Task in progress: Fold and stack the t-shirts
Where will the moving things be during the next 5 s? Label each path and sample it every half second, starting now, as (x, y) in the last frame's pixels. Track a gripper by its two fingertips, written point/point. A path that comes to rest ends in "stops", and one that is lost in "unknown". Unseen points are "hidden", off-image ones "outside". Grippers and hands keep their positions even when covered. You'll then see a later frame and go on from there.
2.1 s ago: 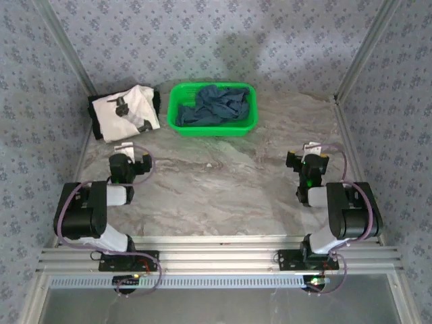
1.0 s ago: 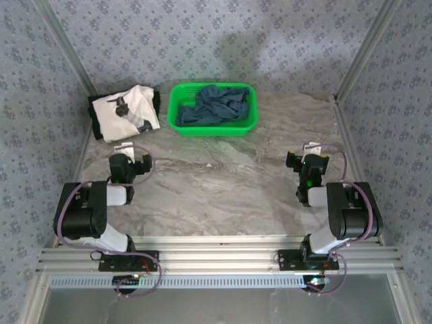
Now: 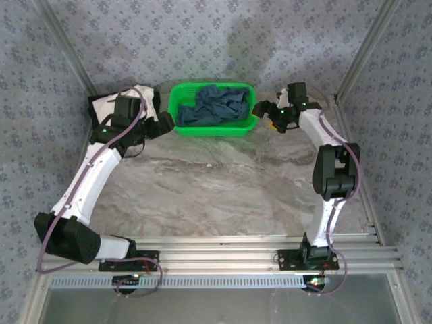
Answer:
green plastic basket: (212, 109) (212, 109) (212, 109) (212, 109) (217, 125) (221, 140) (275, 131) (329, 126) stops
blue t-shirt: (215, 107) (215, 107) (215, 107) (215, 107) (221, 123) (226, 138) (215, 130) (188, 134) (210, 134) (181, 176) (181, 176)
left gripper: (153, 117)/(171, 117) (162, 121)/(180, 120) (175, 122)/(192, 121) (200, 119)/(214, 116) (200, 128)/(223, 119) (228, 150)/(235, 149) (212, 109)/(216, 109) (190, 86)/(192, 90) (179, 108)/(184, 113) (157, 178)/(181, 161) (174, 211)/(197, 202)
right gripper: (254, 114)/(273, 128) (245, 120)/(261, 131) (247, 125)/(257, 132) (250, 125)/(255, 130) (253, 142)/(257, 147) (258, 160)/(261, 165) (285, 158)/(288, 162) (304, 158)/(308, 161) (289, 127)/(297, 154) (233, 166)/(257, 175) (224, 155)/(246, 161)

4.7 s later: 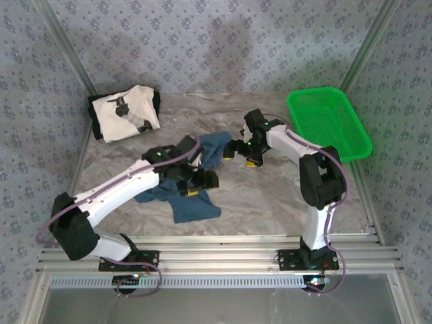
blue t-shirt: (181, 176) (181, 176) (181, 176) (196, 155) (212, 135) (221, 123) (188, 138) (178, 150) (177, 160) (175, 169) (175, 171)
left gripper: (192, 194)/(216, 186) (163, 223)/(184, 213) (173, 219)/(190, 210) (157, 176)/(165, 169) (141, 133)/(140, 128) (151, 87)/(148, 82) (132, 100)/(130, 96) (126, 120)/(125, 116) (125, 138)/(126, 133) (124, 155)/(128, 150) (114, 137)/(128, 131)
right gripper: (227, 159)/(250, 165) (221, 153)/(244, 159) (219, 140)/(240, 146) (245, 117)/(257, 122) (271, 94)/(274, 97) (292, 68)/(294, 72) (250, 117)/(251, 123) (228, 143)/(230, 148) (215, 157)/(217, 161) (201, 171)/(205, 174) (189, 166)/(210, 172)

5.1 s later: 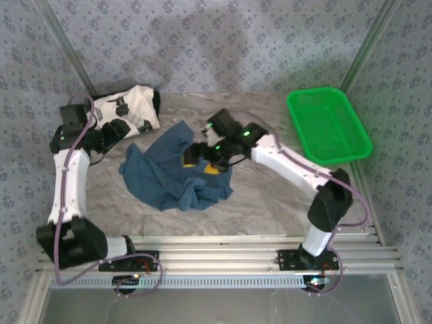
blue t-shirt: (175, 171) (175, 171) (175, 171) (175, 171) (180, 171) (193, 165) (208, 159) (208, 168) stops
left gripper: (111, 133)/(128, 127) (181, 163)/(200, 160) (199, 194)/(217, 182) (187, 202)/(194, 191) (177, 199)/(183, 191) (161, 186)/(166, 179) (142, 176)/(146, 167) (130, 196)/(140, 180) (162, 205)/(176, 184) (184, 202)/(193, 178) (178, 196)/(181, 185)
right gripper: (187, 165)/(211, 171) (240, 151)/(260, 161) (245, 151)/(263, 160) (230, 163)/(248, 168) (235, 163)/(244, 166) (256, 155)/(259, 158) (282, 154)/(284, 157) (278, 178)/(280, 181) (276, 186)/(278, 190) stops

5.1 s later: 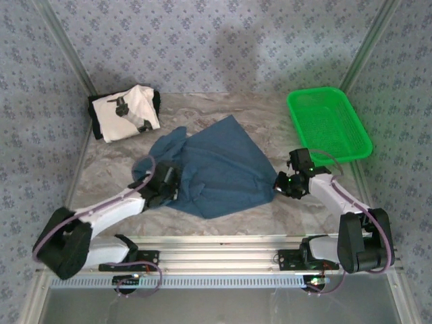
blue t-shirt: (207, 170) (208, 137) (217, 148) (213, 161) (213, 161) (213, 161) (214, 161) (207, 143) (218, 131) (230, 119) (215, 89)
left gripper: (175, 194)/(178, 188) (190, 89)/(192, 84) (165, 173)/(169, 166) (148, 196)/(161, 178) (142, 214)/(155, 197) (147, 215)/(162, 203) (153, 211)/(158, 207) (132, 122)/(130, 118) (132, 80)/(130, 76) (132, 38)/(129, 33) (104, 20)/(100, 15)
right gripper: (273, 187)/(276, 190) (296, 145)/(298, 148) (291, 163)/(293, 166) (283, 171)/(285, 174) (281, 169)/(283, 173) (279, 169)/(281, 172) (282, 169)/(284, 173) (304, 112)/(306, 116) (317, 83)/(319, 87) (330, 53)/(332, 58) (338, 44)/(340, 49)

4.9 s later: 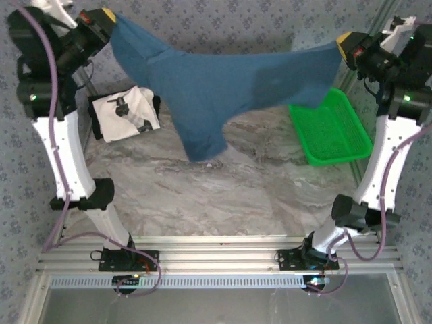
blue t-shirt: (219, 84) (196, 107) (206, 150) (213, 162) (217, 170) (217, 176) (217, 181) stops
left gripper: (115, 18)/(111, 14) (59, 26)/(53, 20) (90, 34)/(86, 28) (128, 81)/(127, 77) (153, 109)/(153, 105) (151, 132)/(153, 129) (150, 164)/(154, 160) (148, 180)/(155, 173) (147, 150)/(161, 144) (150, 168)/(165, 159) (153, 182)/(165, 173)
right gripper: (338, 40)/(340, 45) (339, 59)/(340, 65) (335, 68)/(337, 74) (305, 102)/(308, 107) (286, 123)/(290, 127) (290, 129)/(294, 132) (292, 142)/(297, 146) (290, 149)/(298, 153) (251, 141)/(263, 146) (199, 167)/(212, 170) (184, 173)/(195, 175)

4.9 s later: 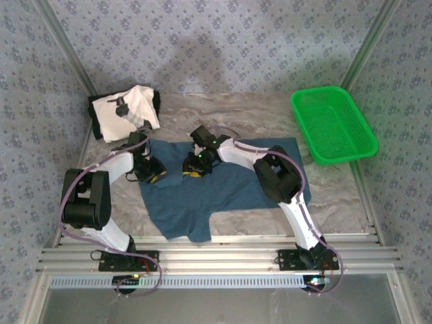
left gripper: (153, 182)/(165, 172) (153, 182)/(163, 175) (152, 181)/(162, 175) (152, 181)/(161, 175) (152, 181)/(160, 175) (152, 181)/(159, 176) (152, 180)/(159, 176) (145, 178)/(157, 171) (143, 186)/(157, 176) (146, 192)/(159, 182) (147, 192)/(160, 182)
right gripper: (184, 173)/(196, 176) (184, 173)/(193, 175) (188, 170)/(197, 171) (190, 167)/(200, 169) (188, 167)/(197, 169) (192, 166)/(198, 167) (202, 165)/(207, 166) (198, 171)/(208, 172) (189, 179)/(201, 181) (187, 183)/(195, 184) (190, 181)/(196, 182)

